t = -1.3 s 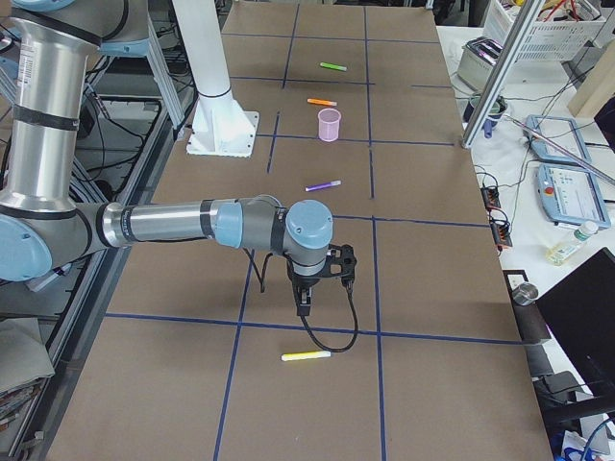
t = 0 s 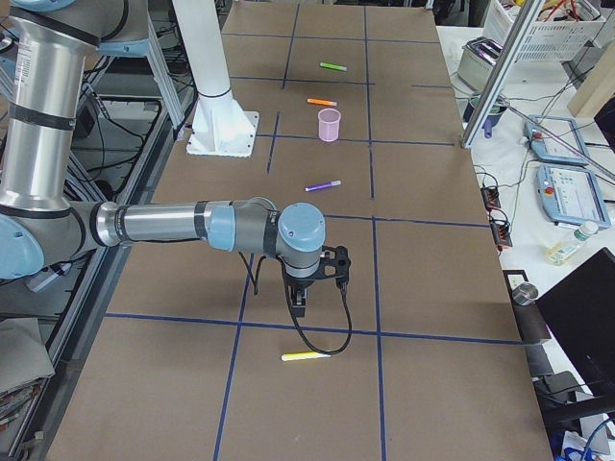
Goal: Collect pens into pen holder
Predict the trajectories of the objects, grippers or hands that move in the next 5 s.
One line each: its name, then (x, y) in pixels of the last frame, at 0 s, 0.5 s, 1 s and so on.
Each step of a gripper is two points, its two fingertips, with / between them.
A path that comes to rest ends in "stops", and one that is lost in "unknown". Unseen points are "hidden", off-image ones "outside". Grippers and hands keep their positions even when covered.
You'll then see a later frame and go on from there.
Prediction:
green pen: (333, 66) (333, 66) (333, 66) (333, 66) (333, 66) (333, 66) (333, 66) (333, 66) (339, 65) (343, 68) (340, 81)
robot's left gripper: outside outside/(326, 1) (334, 13)/(329, 19) (338, 43)/(332, 52) (339, 61)/(333, 70) (336, 65)/(332, 71) (335, 67)/(332, 72) (334, 69)/(333, 71) (342, 68)/(341, 70) (345, 69)/(343, 71) (342, 80)/(340, 82)

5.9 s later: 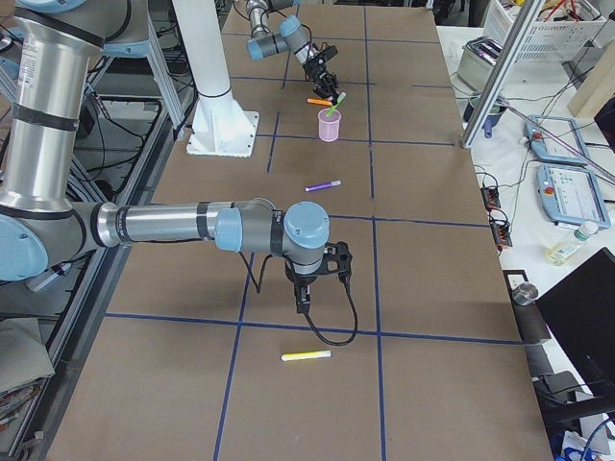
green pen: (335, 105) (332, 119) (331, 124) (331, 124) (331, 124) (331, 124) (331, 124) (331, 124) (331, 124) (331, 124) hidden
yellow pen: (306, 355) (306, 355) (306, 355) (306, 355) (306, 355) (305, 356) (305, 357) (305, 357) (314, 324) (323, 288) (332, 226)
robot's left gripper: (338, 104)/(335, 107) (339, 99)/(329, 108) (341, 96)/(331, 106) (340, 88)/(331, 97) (339, 87)/(330, 95) (338, 85)/(329, 93) (337, 83)/(328, 91) (337, 83)/(328, 91) (336, 81)/(327, 89) (336, 80)/(327, 87) (338, 75)/(330, 82)
robot's right gripper: (299, 273)/(301, 306) (299, 275)/(301, 308) (305, 294)/(307, 327) (317, 325)/(320, 357) (313, 333)/(314, 363) (317, 341)/(318, 368) (316, 351)/(316, 360) (314, 353)/(315, 360) (318, 341)/(319, 347) (328, 304)/(329, 310) (345, 217)/(346, 222)

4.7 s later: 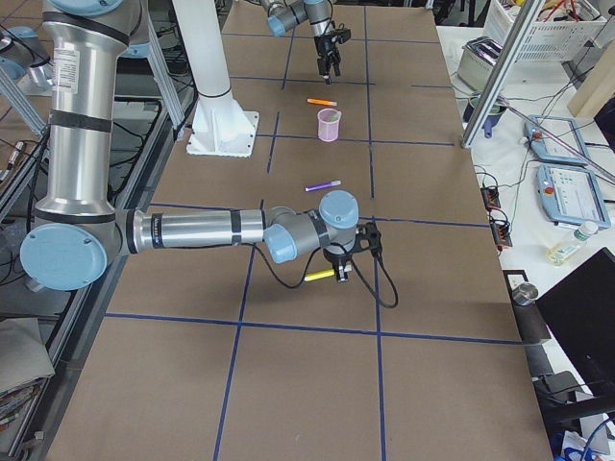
yellow pen: (328, 273) (335, 190) (339, 130) (337, 119) (334, 107) (333, 114) (331, 122) hidden hidden hidden hidden
robot's left gripper: (336, 79)/(328, 86) (339, 70)/(332, 77) (341, 63)/(335, 70) (345, 53)/(339, 62) (342, 56)/(335, 66) (335, 73)/(328, 82) (329, 84)/(324, 94) (327, 92)/(323, 101) (329, 99)/(325, 106) stops
robot's right gripper: (337, 269)/(338, 274) (347, 180)/(348, 185) (345, 116)/(346, 120) (340, 95)/(340, 99) (339, 98)/(340, 101) (339, 97)/(339, 102) (336, 77)/(339, 97) (342, 98)/(345, 119) (350, 117)/(350, 140) (349, 127)/(350, 150) (349, 129)/(349, 153)

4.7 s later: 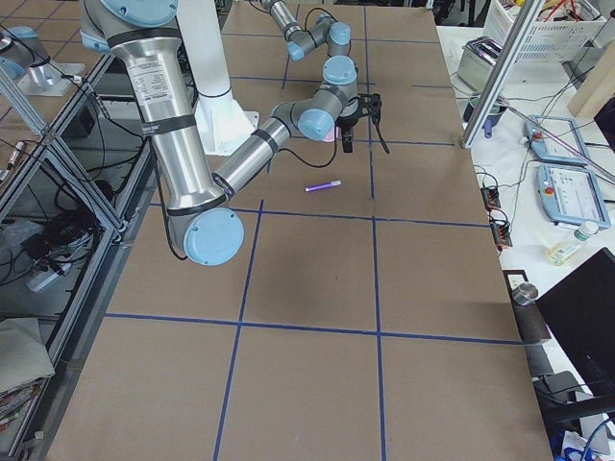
orange pen: hidden (322, 100) (327, 95) (333, 90) (336, 92) (340, 95) hidden hidden hidden hidden hidden
robot's left gripper: (327, 102)/(325, 107) (326, 103)/(324, 106) (326, 101)/(325, 103) (342, 88)/(341, 90) (352, 87)/(351, 88) (342, 95)/(341, 96) (339, 102)/(338, 104) (339, 90)/(333, 93) (347, 83)/(341, 87) stops
robot's right gripper: (349, 128)/(349, 151) (348, 131)/(348, 154) (346, 146)/(346, 169) (335, 163)/(335, 185) (330, 162)/(330, 184) (328, 163)/(329, 185) (328, 163)/(329, 184) (328, 164)/(329, 184) (325, 169)/(325, 186) (323, 175)/(324, 191) (323, 181)/(325, 190)

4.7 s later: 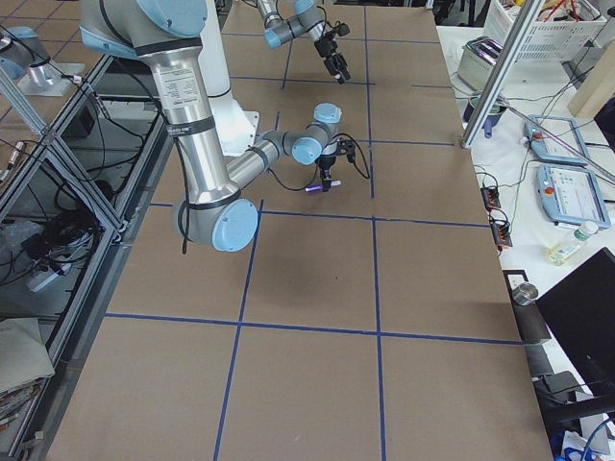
purple pen: (323, 185) (326, 179) (330, 172) (336, 153) (343, 119) (338, 113) (334, 106) (334, 105) (336, 108) hidden hidden
robot's left gripper: (347, 82)/(342, 86) (347, 81)/(341, 85) (347, 80)/(341, 83) (346, 78)/(340, 81) (346, 74)/(339, 79) (350, 66)/(344, 72) (351, 65)/(345, 72) (351, 65)/(344, 71) (351, 64)/(344, 71) (351, 65)/(344, 71) (354, 60)/(347, 70)
robot's right gripper: (323, 177)/(325, 191) (323, 185)/(324, 190) (328, 179)/(329, 183) (336, 155)/(337, 159) (346, 110)/(345, 113) (338, 94)/(337, 98) (333, 102)/(333, 105) (336, 105)/(336, 109) (339, 108)/(339, 112) (338, 103)/(338, 114) (338, 95)/(340, 113)

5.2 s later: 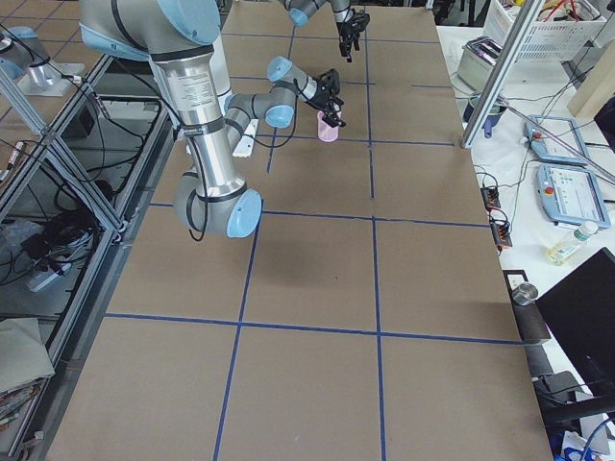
robot's left gripper: (356, 53)/(349, 64) (361, 26)/(354, 38) (356, 4)/(352, 14) outside/(350, 8) outside/(348, 8) outside/(347, 7) outside/(348, 6) outside/(351, 1) outside/(350, 0) outside/(342, 6) outside/(339, 5)
robot's right gripper: (343, 106)/(345, 126) (362, 147)/(365, 168) (380, 209)/(387, 234) (383, 274)/(390, 305) (374, 294)/(381, 326) (363, 298)/(369, 331) (350, 308)/(357, 341) (351, 306)/(358, 340) (350, 304)/(357, 337) (348, 282)/(352, 316) (336, 285)/(339, 319)

